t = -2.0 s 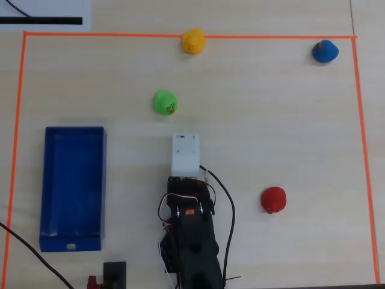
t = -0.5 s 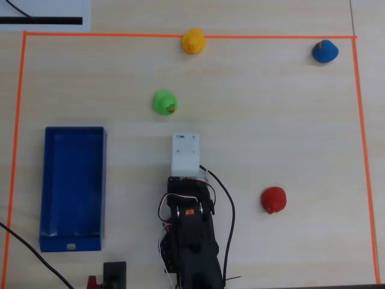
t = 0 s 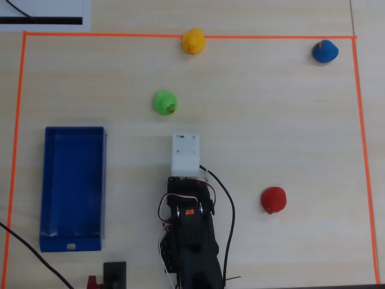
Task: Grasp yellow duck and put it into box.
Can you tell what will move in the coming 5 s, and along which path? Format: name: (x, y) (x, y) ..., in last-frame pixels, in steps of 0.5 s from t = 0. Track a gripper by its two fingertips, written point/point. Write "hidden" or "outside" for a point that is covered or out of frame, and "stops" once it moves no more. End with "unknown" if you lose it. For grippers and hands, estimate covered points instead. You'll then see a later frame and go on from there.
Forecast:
gripper: (184, 179)/(179, 178) (184, 178)/(184, 178) (175, 123)/(175, 123) (173, 71)/(173, 71) (178, 44)/(177, 44) (189, 34)/(169, 27) (201, 36)/(177, 27) (196, 35)/(168, 30) (184, 39)/(155, 37) (212, 31)/(184, 26) (210, 37)/(187, 33)

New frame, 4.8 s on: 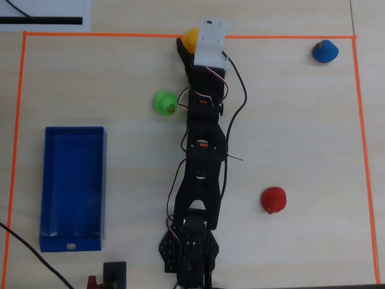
yellow rubber duck: (193, 41) (198, 39) (203, 37) hidden hidden hidden hidden (83, 197) (85, 193) stops
gripper: (210, 37)/(183, 33) (211, 35)/(207, 34) (211, 25)/(208, 24) (203, 104)/(200, 102) (108, 167)/(104, 166) (63, 179)/(59, 178) (80, 173)/(73, 173) (85, 160)/(68, 160) (140, 82)/(140, 82) (179, 166)/(179, 166) (182, 178)/(182, 178)

